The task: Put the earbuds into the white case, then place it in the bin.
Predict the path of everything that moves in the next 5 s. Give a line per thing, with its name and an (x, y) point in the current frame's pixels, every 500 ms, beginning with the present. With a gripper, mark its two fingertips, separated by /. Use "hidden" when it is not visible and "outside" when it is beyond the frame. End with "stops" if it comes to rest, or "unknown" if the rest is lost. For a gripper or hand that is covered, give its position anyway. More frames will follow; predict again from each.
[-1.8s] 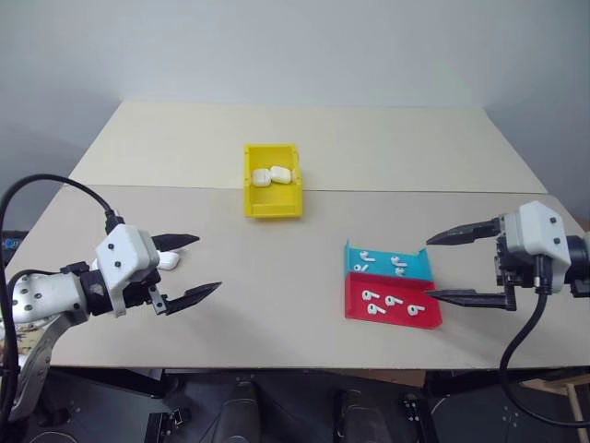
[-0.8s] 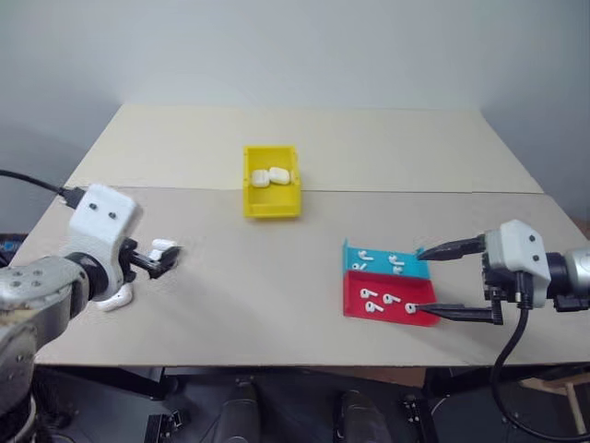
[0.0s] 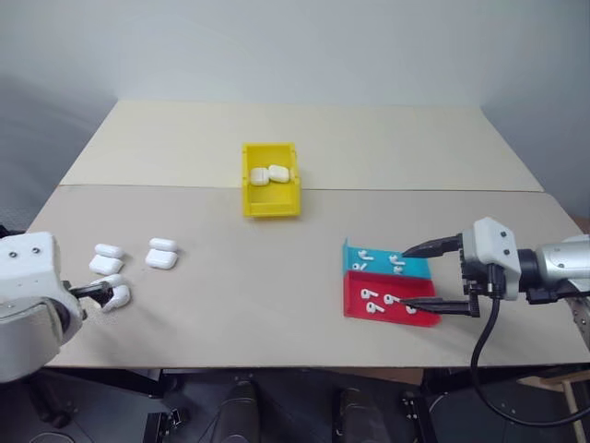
white earbud case: (112, 294) (112, 294) (112, 294) (112, 294) (112, 294) (111, 292) (148, 255) (246, 237) (303, 263) (307, 281) (307, 276)
left gripper: (83, 277)/(112, 289) (94, 286)/(123, 292) (100, 290)/(135, 287) (103, 293)/(141, 292) (101, 296)/(138, 293) (99, 300)/(134, 294) (133, 262)/(169, 265) (232, 233)/(263, 254) (293, 248)/(318, 283) (299, 263)/(323, 302) (299, 258)/(323, 299)
right gripper: (402, 255)/(400, 301) (407, 261)/(405, 308) (410, 261)/(408, 309) (412, 267)/(408, 313) (411, 267)/(408, 313) (411, 267)/(408, 313) (414, 258)/(411, 306) (418, 250)/(418, 301) (416, 263)/(423, 312) (416, 284)/(424, 320) (414, 289)/(417, 317)

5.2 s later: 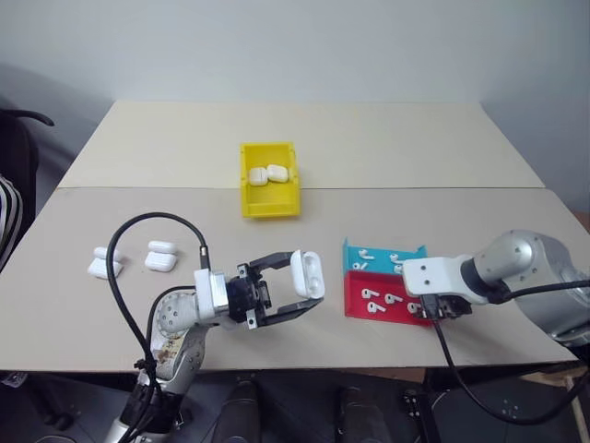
white earbud case: (307, 274) (305, 272) (304, 273) (305, 275) (308, 252) (311, 223) (320, 220) (325, 227) (325, 229) (318, 237) (296, 249)
white earbud: (415, 309) (415, 309) (413, 305) (413, 304) (412, 240) (411, 160) (362, 168) (331, 202) (335, 215) (315, 249) (259, 298)
left gripper: (299, 256)/(324, 297) (297, 256)/(322, 295) (296, 257)/(320, 295) (297, 258)/(320, 297) (300, 238)/(324, 278) (303, 213)/(330, 254) (312, 212)/(338, 253) (317, 218)/(341, 261) (317, 219)/(342, 263) (310, 226)/(332, 267) (289, 236)/(308, 273)
right gripper: (413, 292)/(415, 316) (412, 294)/(414, 315) (411, 299)/(412, 311) (411, 299)/(412, 308) (408, 233)/(406, 248) (405, 150)/(398, 172) (355, 156)/(350, 181) (325, 191)/(323, 214) (324, 199)/(323, 226) (332, 209)/(332, 241) (350, 226)/(348, 256)

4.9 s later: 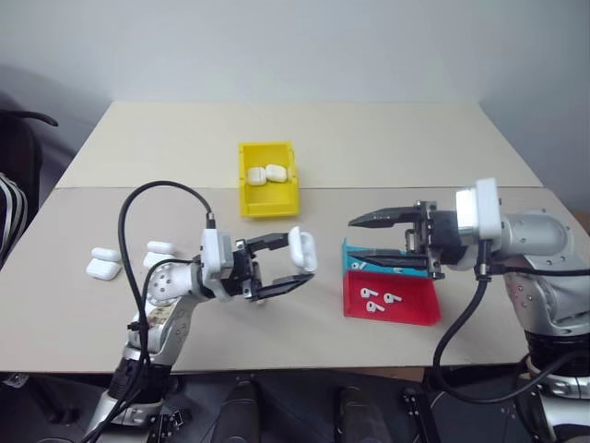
white earbud case: (302, 250) (271, 244) (279, 248) (283, 250) (284, 252) (285, 253) (286, 252) (299, 223) (316, 217) (320, 219) (321, 221)
white earbud: (392, 300) (392, 300) (392, 300) (392, 300) (392, 300) (390, 298) (390, 296) (395, 205) (372, 155) (341, 186) (329, 200)
left gripper: (296, 237)/(314, 274) (264, 233)/(285, 267) (272, 236)/(293, 270) (275, 238)/(296, 272) (277, 240)/(297, 274) (277, 241)/(298, 275) (278, 240)/(299, 274) (291, 214)/(318, 250) (307, 211)/(335, 250) (311, 212)/(339, 253) (311, 214)/(338, 255)
right gripper: (348, 223)/(347, 254) (354, 239)/(352, 264) (391, 284)/(394, 308) (390, 287)/(392, 307) (388, 289)/(390, 306) (388, 292)/(389, 303) (389, 292)/(390, 301) (395, 197)/(391, 213) (368, 143)/(362, 167) (336, 173)/(332, 197) (326, 187)/(321, 210)

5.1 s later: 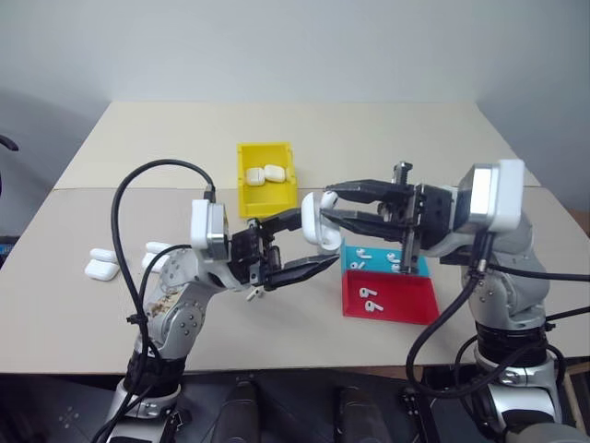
white earbud case: (321, 221) (322, 229) (288, 257) (286, 271) stops
white earbud: (327, 201) (328, 219) (291, 246) (289, 260) stops
left gripper: (312, 215)/(338, 256) (313, 221)/(339, 264) (280, 246)/(301, 282) (278, 258)/(298, 294) stops
right gripper: (324, 188)/(320, 211) (329, 185)/(324, 233) (396, 195)/(391, 225) (391, 224)/(394, 248) (388, 236)/(389, 256) (388, 242)/(388, 259) (388, 247)/(388, 262) stops

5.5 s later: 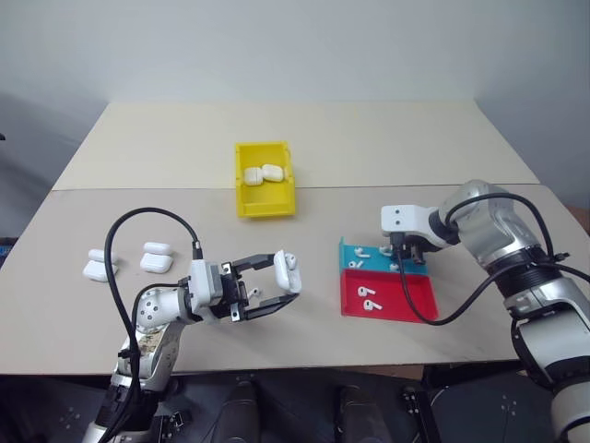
white earbud case: (288, 272) (287, 269) (286, 269) (285, 269) (285, 270) (284, 271) (286, 268) (313, 211) (332, 203) stops
white earbud: (290, 261) (289, 258) (288, 258) (288, 257) (287, 259) (287, 260) (288, 257) (315, 199) (336, 192) stops
white earbud: (386, 251) (386, 251) (386, 251) (386, 251) (386, 251) (385, 249) (386, 212) (420, 120) (372, 177) (360, 197) (348, 205)
left gripper: (281, 258)/(300, 294) (279, 256)/(299, 292) (278, 255)/(298, 290) (278, 255)/(297, 291) (277, 256)/(297, 292) (277, 258)/(296, 293) (279, 255)/(299, 290) (304, 204)/(332, 237) (324, 196)/(352, 233) stops
right gripper: (392, 248)/(392, 258) (393, 246)/(393, 256) (382, 240)/(382, 254) (383, 242)/(382, 255) (383, 243)/(382, 255) (383, 245)/(383, 254) (387, 207)/(383, 217) (422, 105)/(415, 125) (373, 164)/(366, 183) (360, 186)/(353, 204) (348, 195)/(341, 212)

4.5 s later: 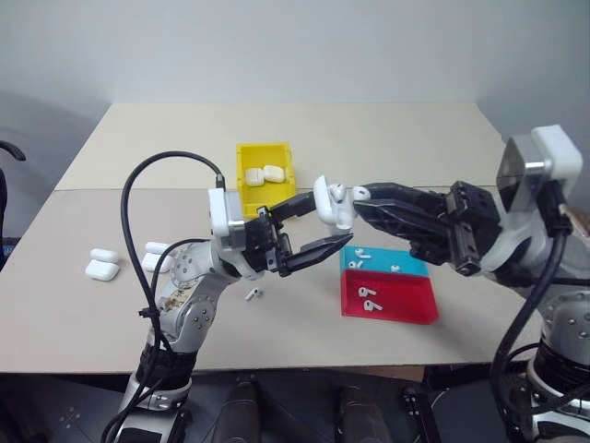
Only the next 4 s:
white earbud case: (333, 204) (334, 205) (333, 206) (339, 211) (342, 223) (337, 229) (322, 175) (298, 133) (277, 185)
white earbud: (336, 193) (337, 194) (337, 195) (344, 202) hidden hidden hidden hidden hidden
white earbud: (360, 197) (348, 205) (344, 215) (349, 221) (350, 230) hidden hidden hidden hidden
left gripper: (324, 197)/(353, 235) (325, 198)/(354, 236) (325, 200)/(352, 238) (333, 205)/(355, 241) (333, 213)/(355, 249) (325, 216)/(347, 250) (311, 169)/(336, 193) (285, 122)/(320, 129) (265, 140)/(313, 143)
right gripper: (360, 186)/(353, 204) (348, 195)/(341, 212) (348, 202)/(341, 230) (358, 157)/(357, 167) (325, 188)/(325, 193) (316, 213)/(316, 217) (343, 165)/(343, 169) (368, 171)/(368, 175) (374, 186)/(374, 190)

